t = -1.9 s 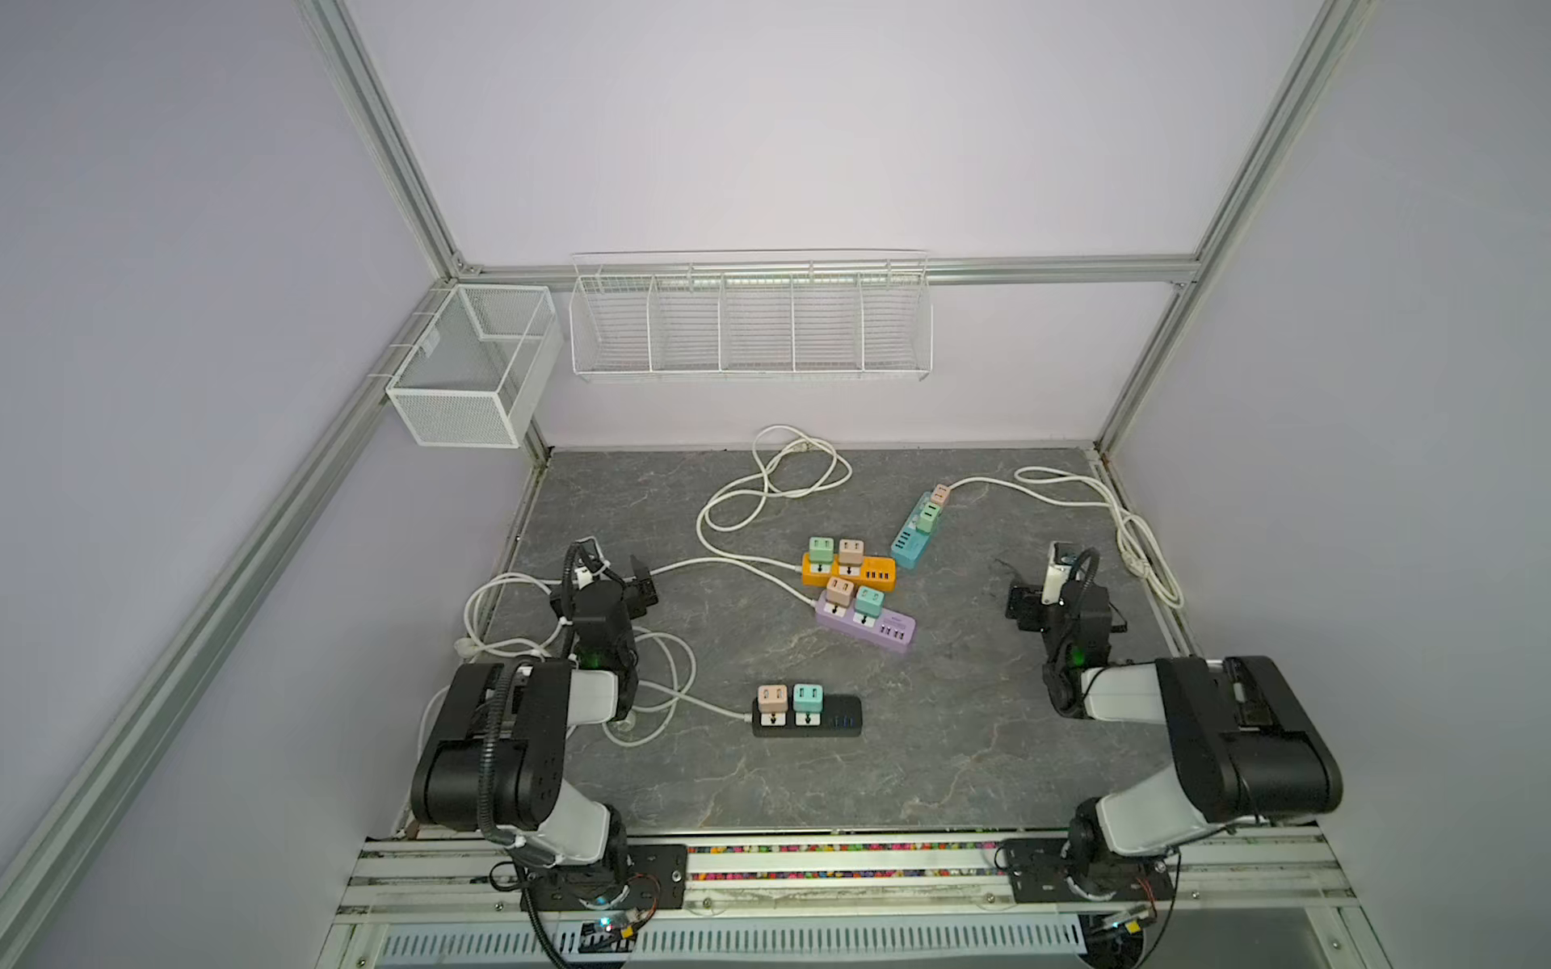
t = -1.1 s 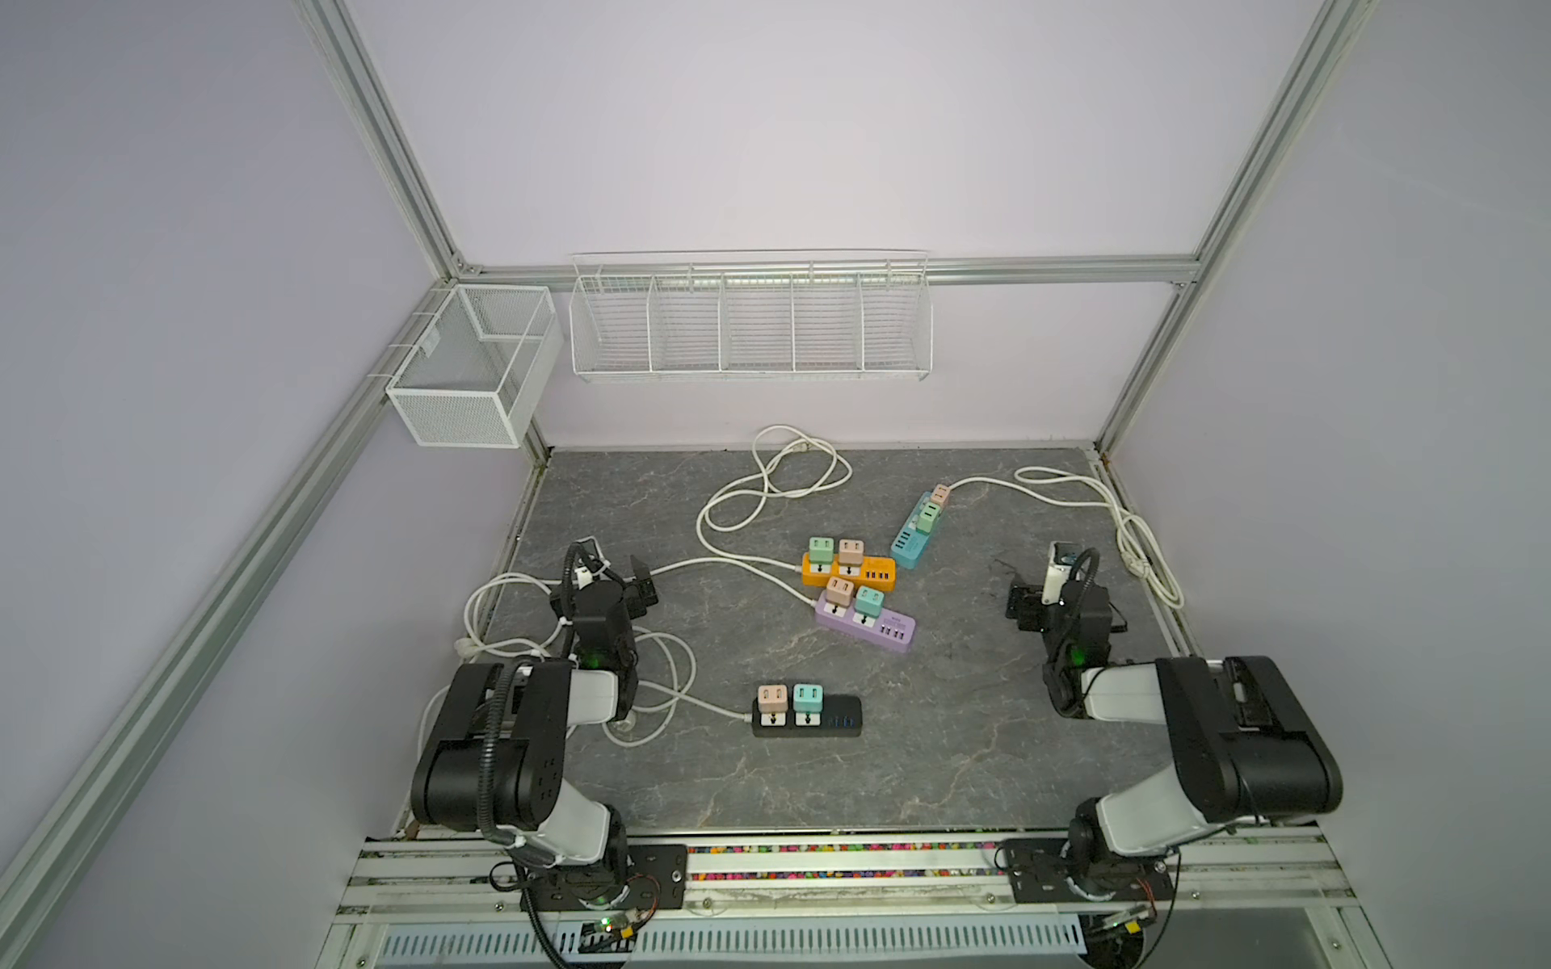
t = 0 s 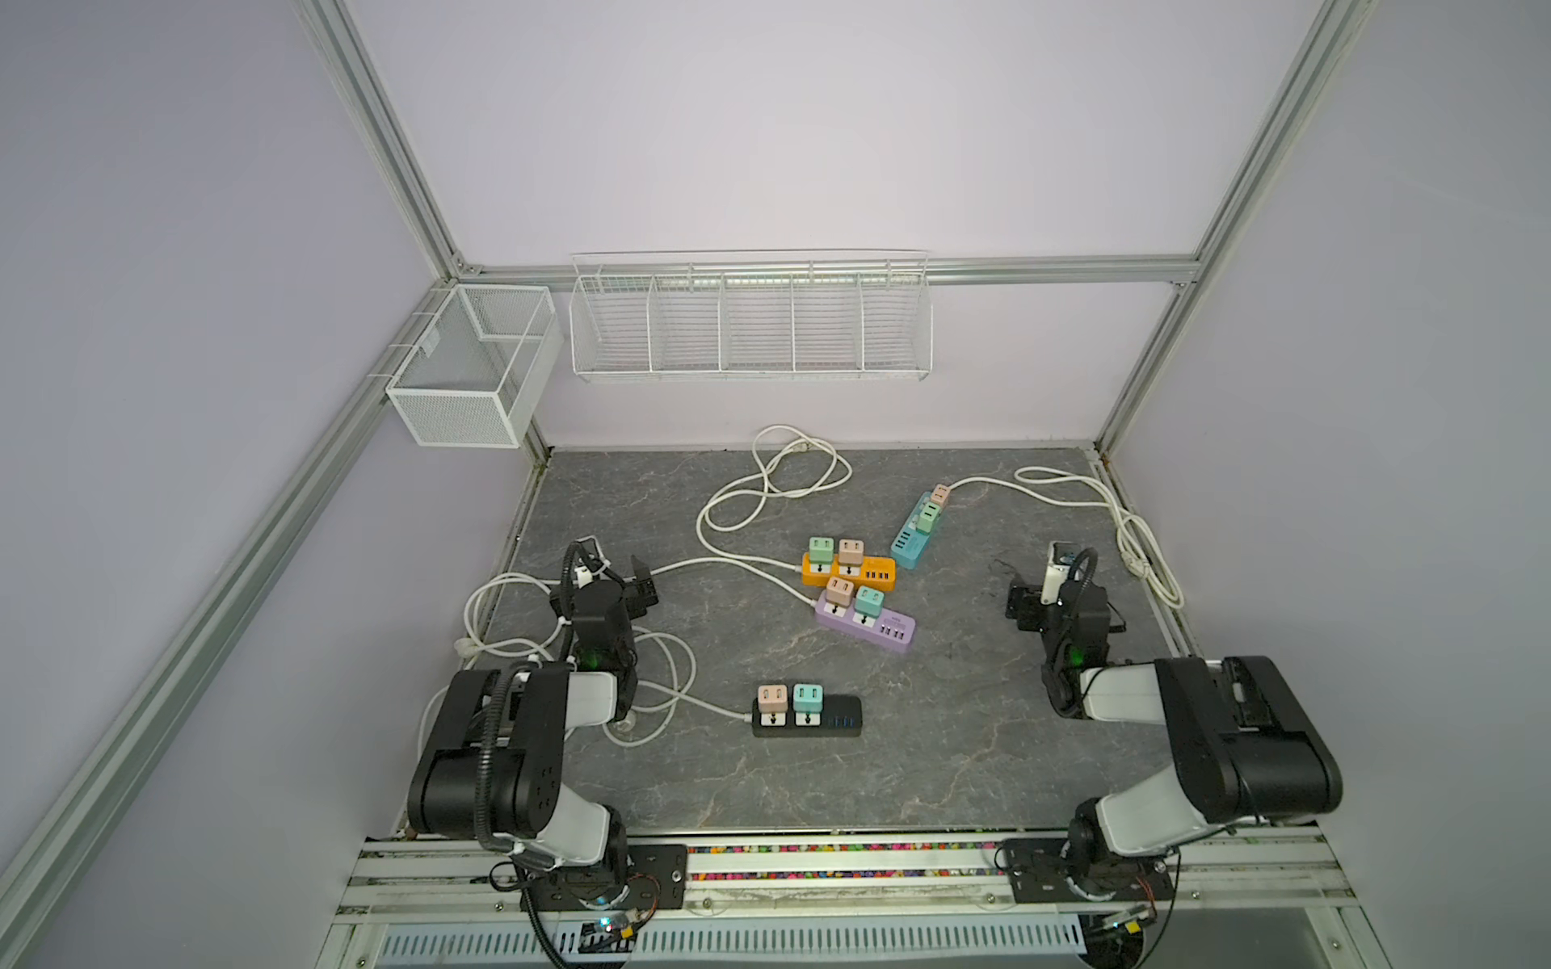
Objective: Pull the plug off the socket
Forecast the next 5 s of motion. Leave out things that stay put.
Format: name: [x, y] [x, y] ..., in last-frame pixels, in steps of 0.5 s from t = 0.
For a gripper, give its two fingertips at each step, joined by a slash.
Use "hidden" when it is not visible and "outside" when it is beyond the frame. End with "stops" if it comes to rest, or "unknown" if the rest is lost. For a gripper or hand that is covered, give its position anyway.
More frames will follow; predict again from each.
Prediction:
left gripper: [637, 562]/[599, 552] [628, 550]/[589, 543] [632, 538]/[599, 538] [662, 570]/[636, 560] [691, 603]/[674, 581] [719, 664]/[715, 637] [737, 724]/[735, 697] stops
right gripper: [1011, 581]/[1042, 572] [1013, 579]/[1042, 569] [1030, 560]/[1057, 547] [983, 598]/[998, 578] [935, 637]/[940, 608] [893, 680]/[901, 652] [861, 718]/[863, 687] [844, 726]/[842, 695] [835, 729]/[831, 697] [830, 746]/[827, 713] [826, 748]/[827, 716]

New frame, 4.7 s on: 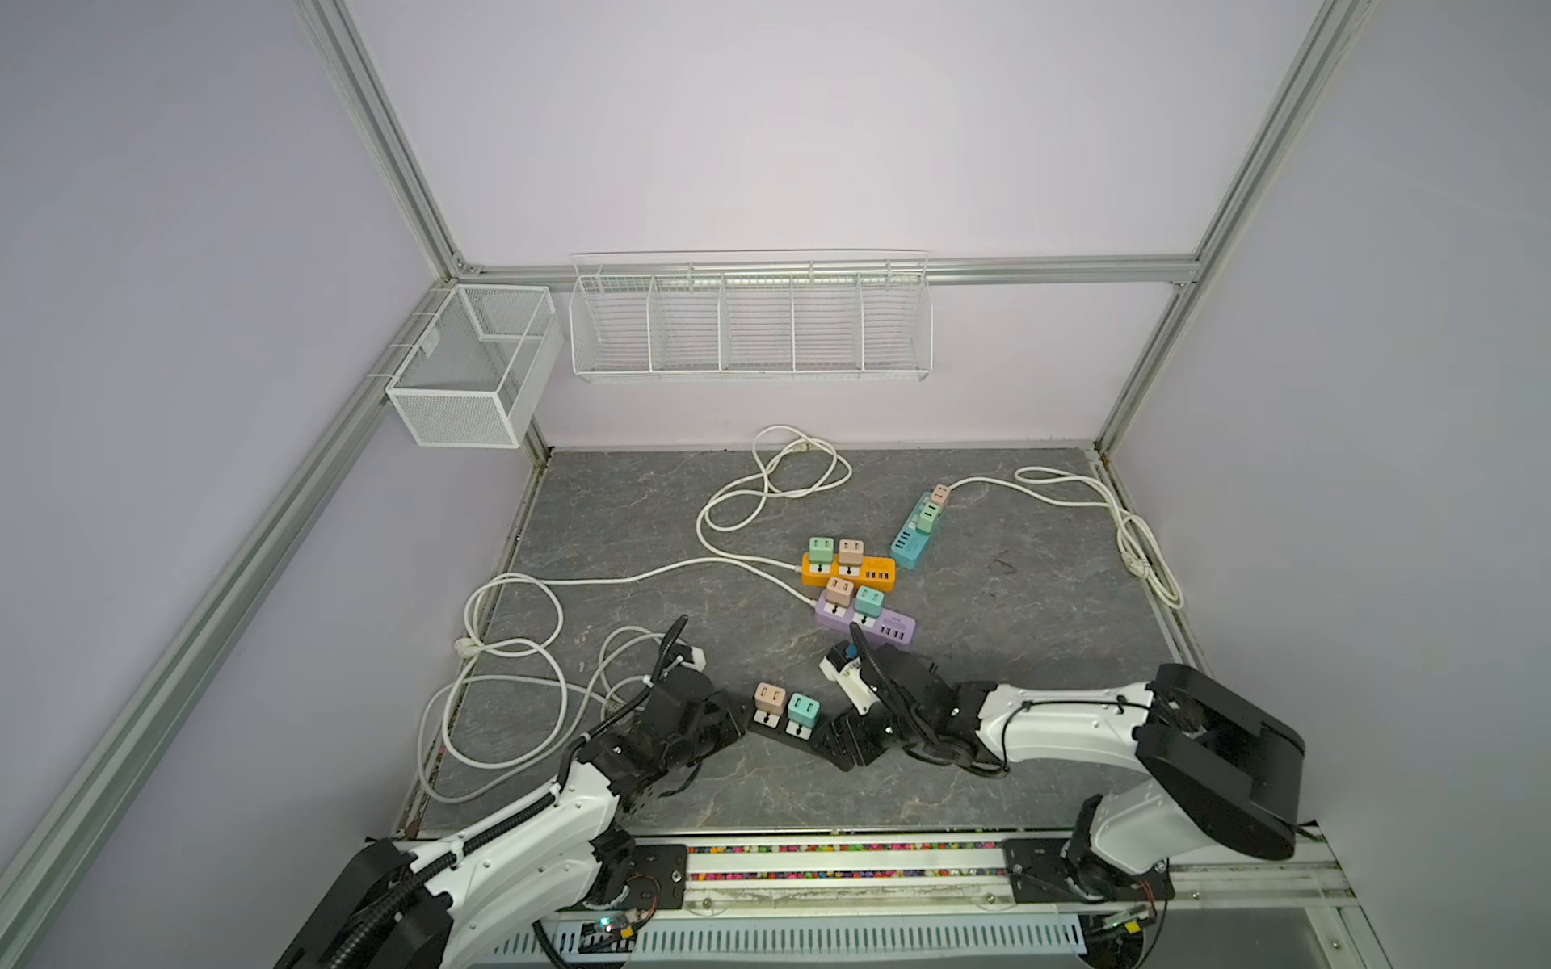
right gripper: [826, 753]/[826, 719] [825, 745]/[828, 713] [824, 736]/[829, 707] [798, 728]/[810, 701] stops

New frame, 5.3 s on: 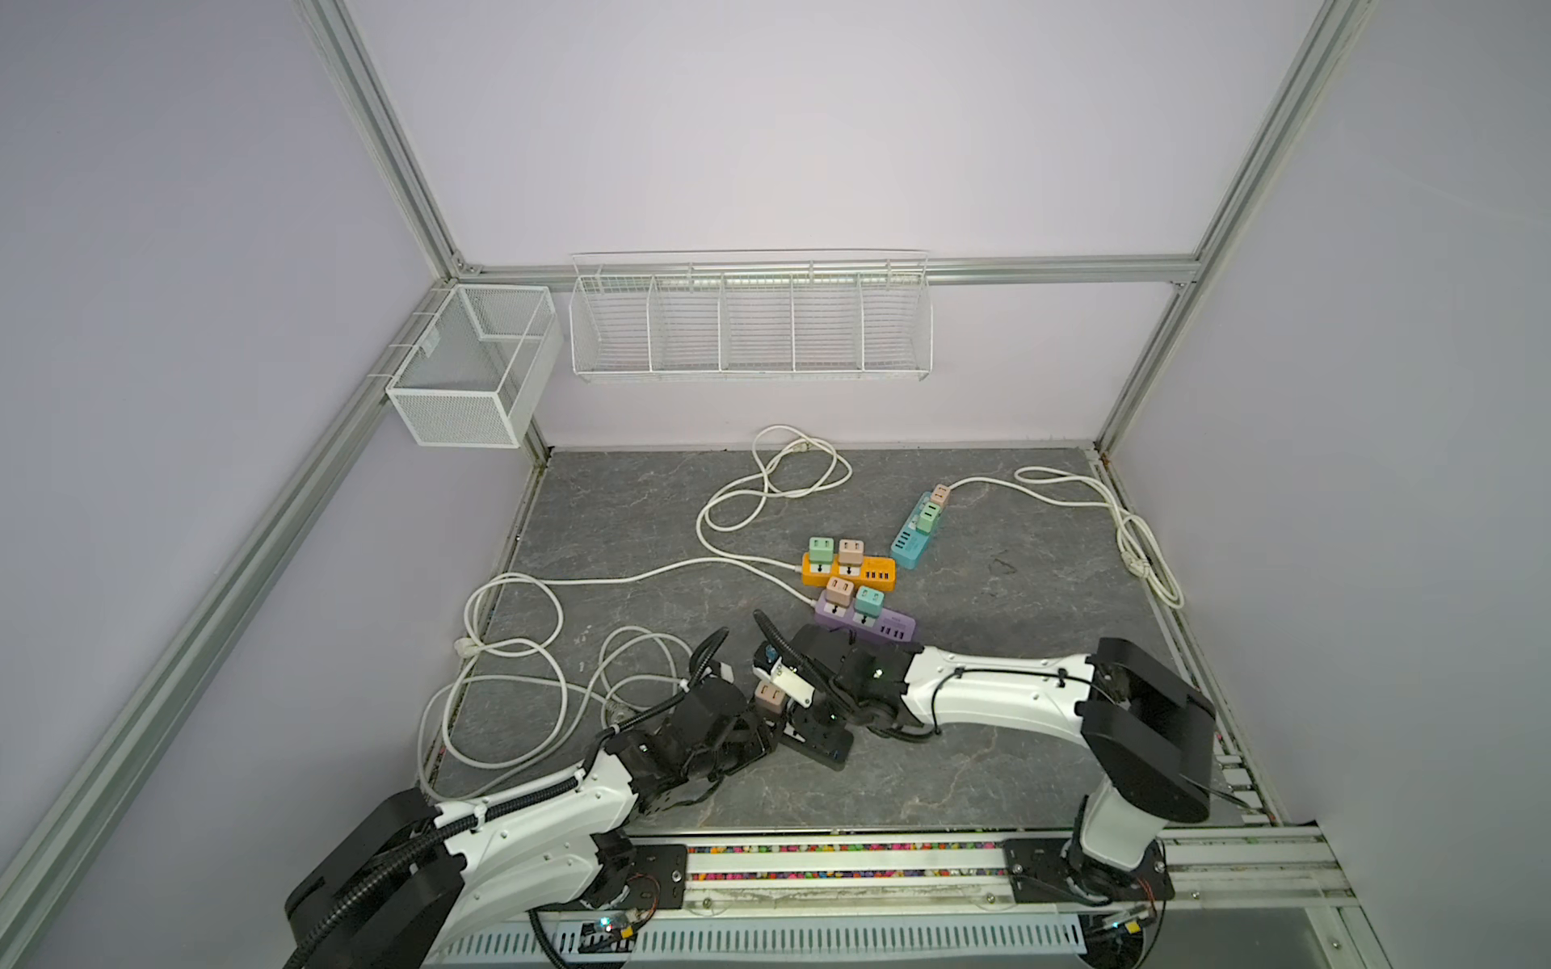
teal plug: hidden hidden hidden hidden [817, 681] [821, 663] [807, 644] [784, 633] [756, 628] [739, 630] [739, 632]
left gripper: [778, 741]/[766, 717] [778, 741]/[766, 717] [780, 739]/[766, 715] [780, 739]/[766, 715] [778, 739]/[764, 715] [767, 737]/[754, 712] [747, 716]/[738, 692] [730, 700]/[722, 678] [720, 687]/[713, 663] [720, 683]/[713, 656] [723, 681]/[718, 651]
right gripper: [795, 724]/[809, 700] [795, 724]/[809, 700] [797, 722]/[811, 698] [799, 720]/[814, 696] [806, 698]/[820, 674] [811, 675]/[826, 651] [798, 656]/[809, 632] [774, 645]/[781, 621] [746, 640]/[751, 616] [729, 642]/[732, 618] [727, 645]/[730, 618]

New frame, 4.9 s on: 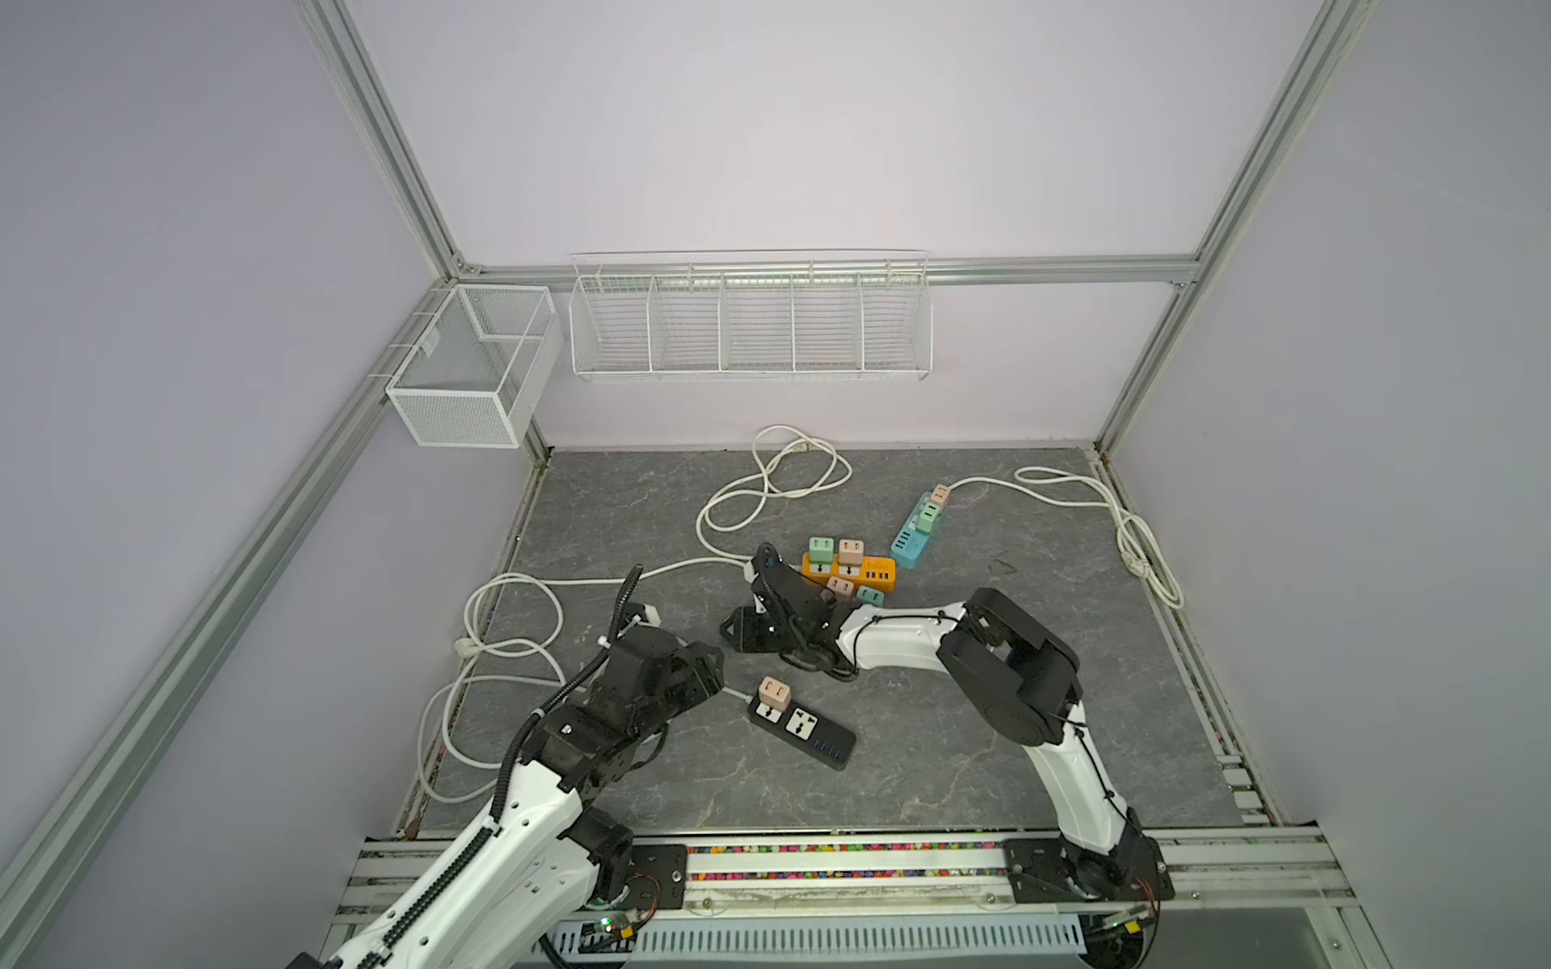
left gripper: [722, 681]/[717, 652] [725, 679]/[720, 649] [728, 679]/[723, 648] [731, 687]/[726, 659] [736, 710]/[733, 687] [743, 722]/[740, 701] [750, 722]/[746, 699] stops
right gripper: [727, 644]/[729, 618] [728, 646]/[731, 616] [734, 646]/[736, 615] [750, 652]/[755, 621] [765, 680]/[776, 653] [768, 705]/[782, 678] stops

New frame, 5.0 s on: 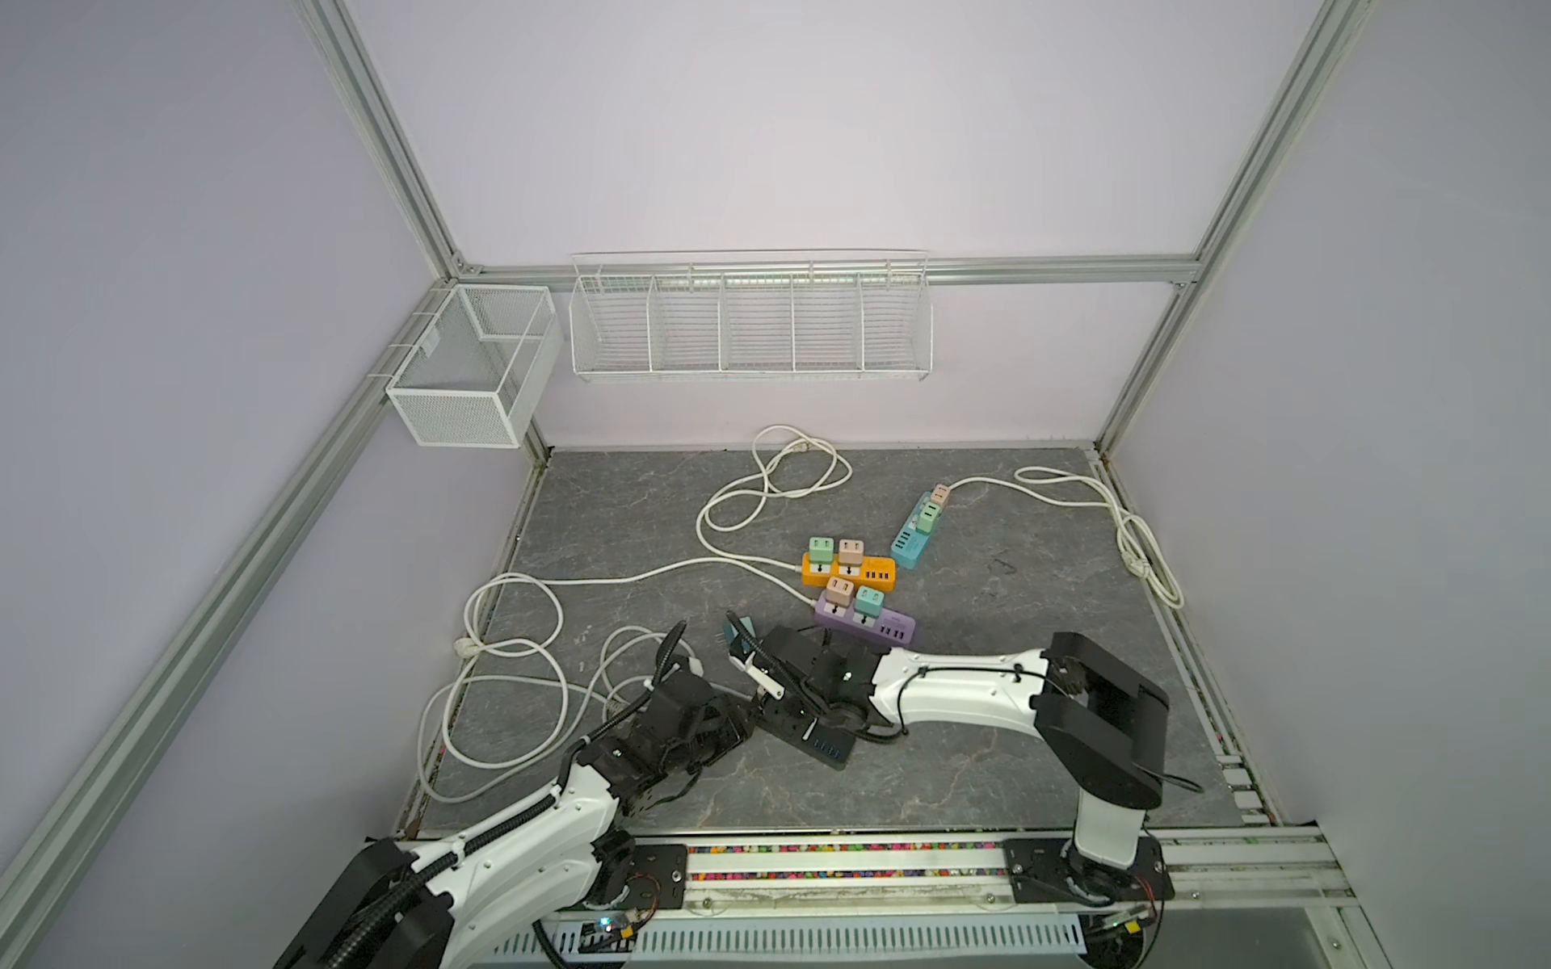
pink plug: hidden hidden hidden hidden hidden hidden hidden [775, 678] [781, 657] [789, 636] [777, 640]
left gripper: [756, 724]/[751, 700] [759, 721]/[753, 697] [761, 719]/[754, 694] [762, 716]/[755, 691] [763, 713]/[756, 689] [763, 712]/[756, 688] [763, 712]/[756, 688] [761, 712]/[754, 688] [759, 712]/[752, 688] [753, 701]/[745, 676] [735, 695]/[729, 669]
right gripper: [761, 707]/[778, 683] [762, 707]/[778, 683] [763, 705]/[778, 681] [765, 701]/[779, 677] [766, 699]/[780, 675] [766, 698]/[780, 673] [766, 696]/[780, 672] [766, 691]/[780, 667] [772, 671]/[786, 647] [779, 649]/[791, 625] [767, 652]/[778, 627]

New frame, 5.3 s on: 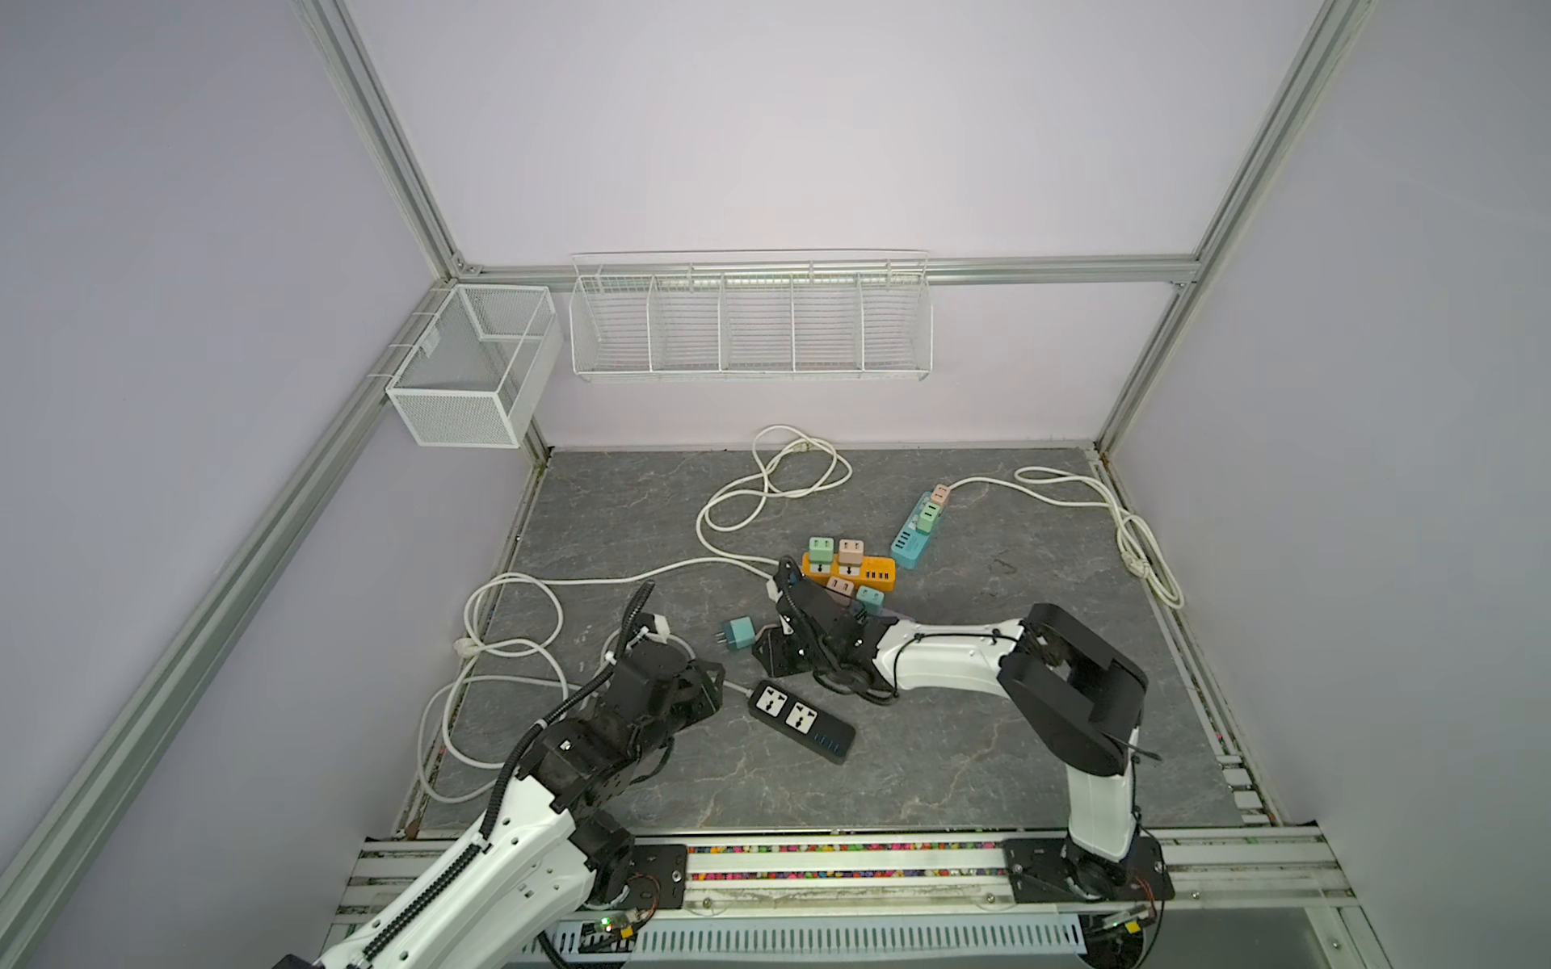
purple power strip: [865, 623] [865, 623] [865, 623] [865, 623] [865, 623] [865, 623] [865, 623] [865, 623] [863, 625] [852, 634] [838, 642]
left gripper: [725, 693]/[720, 666] [720, 693]/[717, 666] [725, 693]/[720, 666] [739, 690]/[732, 662] [755, 685]/[746, 656] [776, 677]/[767, 648] [794, 667]/[785, 640] [801, 661]/[794, 635] stops
right gripper: [759, 656]/[768, 632] [746, 664]/[753, 639] [742, 666]/[749, 637] [769, 660]/[774, 630] [803, 650]/[808, 621] [858, 638]/[867, 611] [888, 621]/[899, 594] [885, 608]/[898, 582] [873, 609]/[887, 584] [862, 640]/[875, 613] [851, 671]/[856, 642]

